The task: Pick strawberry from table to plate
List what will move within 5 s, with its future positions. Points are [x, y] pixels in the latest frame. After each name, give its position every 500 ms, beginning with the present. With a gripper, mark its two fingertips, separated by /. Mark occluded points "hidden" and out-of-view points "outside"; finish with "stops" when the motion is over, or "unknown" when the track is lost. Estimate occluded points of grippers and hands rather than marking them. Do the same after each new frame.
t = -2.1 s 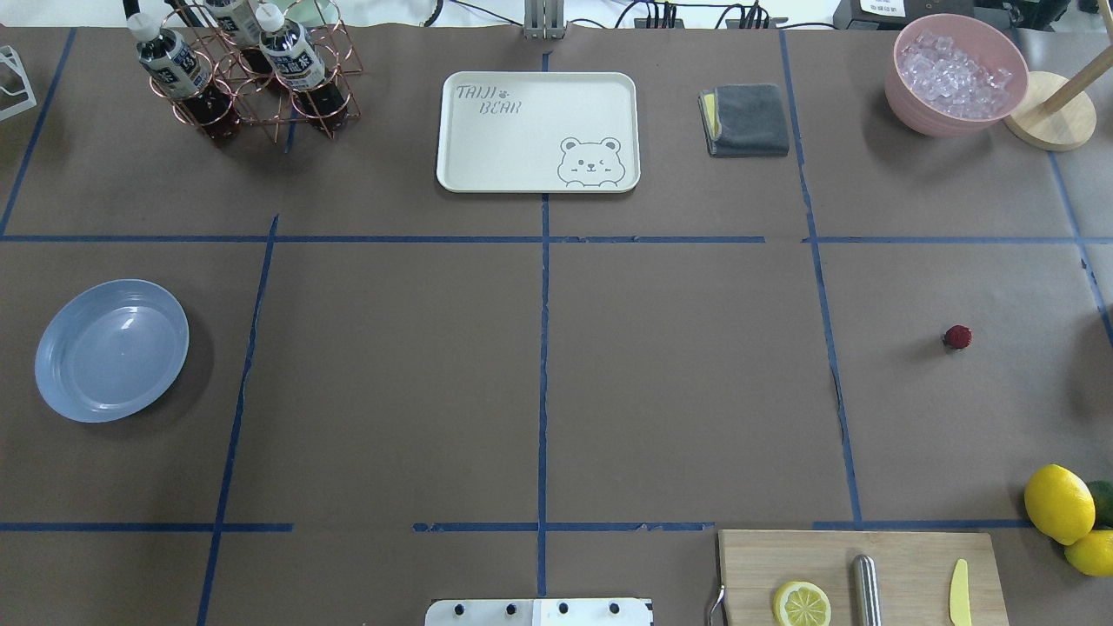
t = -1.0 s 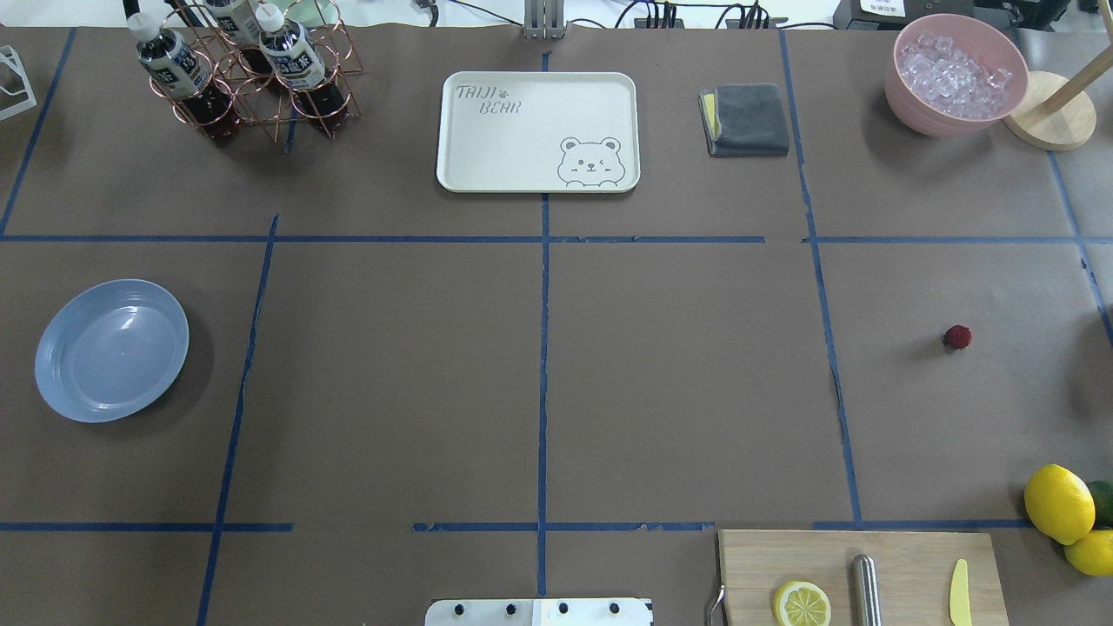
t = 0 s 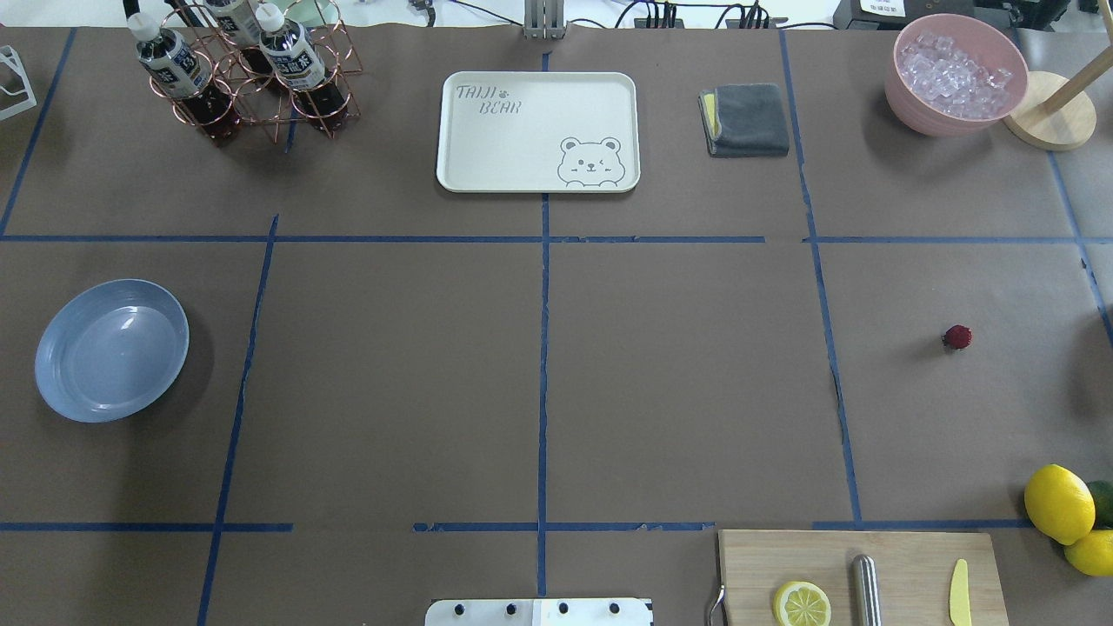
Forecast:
blue plate: [111, 349] [111, 349] [111, 349] [112, 350] [175, 336] [309, 314] [465, 347] [546, 375] stops
robot's left gripper: outside [30, 325]/[75, 339] [37, 336]/[76, 346] [53, 340]/[70, 344] [95, 323]/[98, 324] [257, 317]/[260, 317] [442, 375]/[445, 374] [483, 387]/[485, 386] [483, 386]/[486, 385] [478, 383]/[486, 381] [460, 377]/[500, 366]

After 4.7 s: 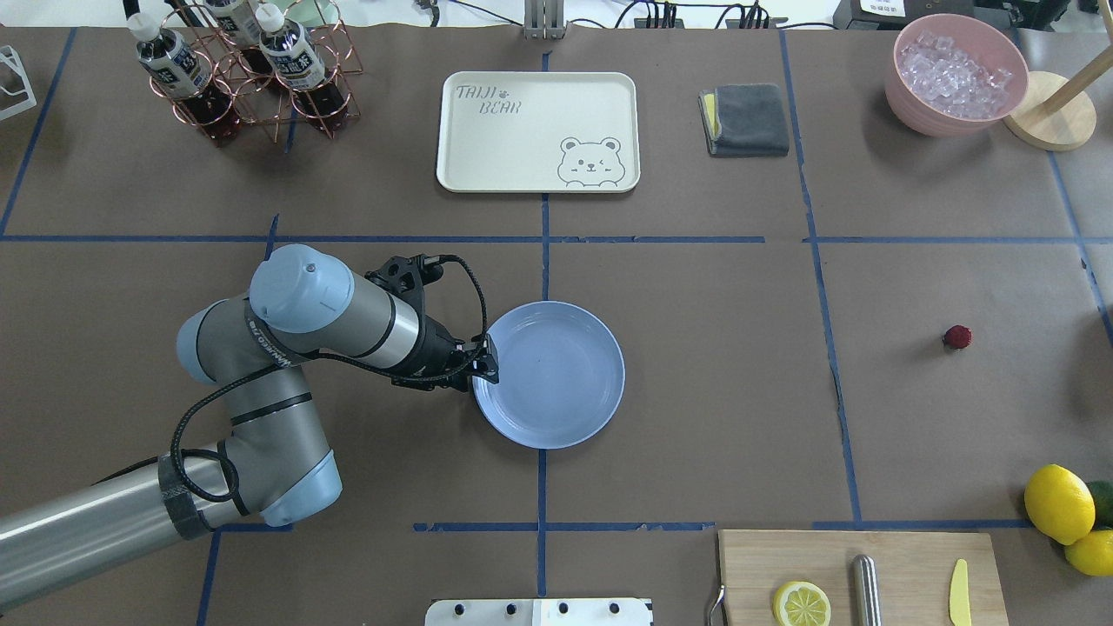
red strawberry: [957, 337] [957, 337] [957, 337] [957, 337] [957, 337] [957, 337] hidden hidden [715, 352] [602, 367] hidden
robot's left gripper: [471, 384]/[494, 378] [456, 372]/[496, 361] [453, 370]/[495, 358] [453, 370]/[495, 358] [453, 371]/[495, 358] [452, 371]/[495, 358] [451, 370]/[494, 357] [429, 346]/[472, 331] [329, 284]/[374, 272] [202, 253]/[251, 249] [80, 235]/[139, 241]
robot's right gripper: outside [1094, 324]/outside [983, 344]/[1047, 338] [937, 331]/[996, 327] [935, 329]/[986, 327] [934, 336]/[983, 334] [942, 338]/[965, 337] [881, 330]/[901, 331] [673, 351]/[694, 356] [545, 353]/[567, 358] [535, 356]/[557, 361]

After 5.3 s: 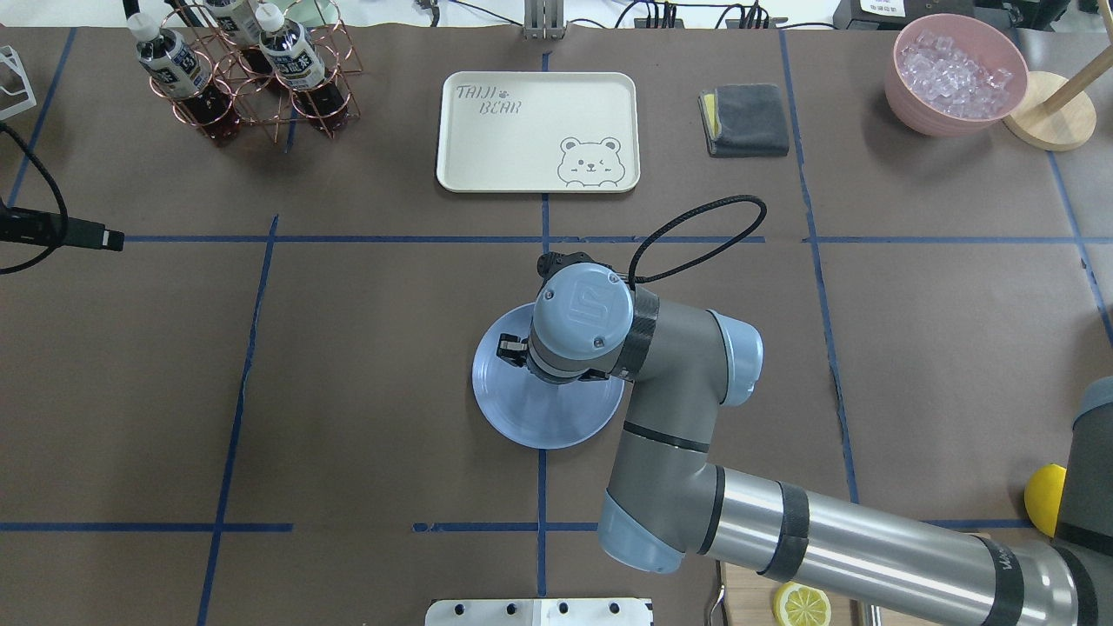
robot's left gripper: [55, 233]/[115, 242] [52, 233]/[112, 242] [49, 235]/[109, 245] outside/[21, 267] outside outside outside outside outside outside outside
robot's right gripper: [536, 366]/[558, 370] [534, 368]/[557, 373] [521, 358]/[584, 371] [624, 351]/[694, 364] [851, 316]/[927, 317] [1098, 289]/outside outside outside stops

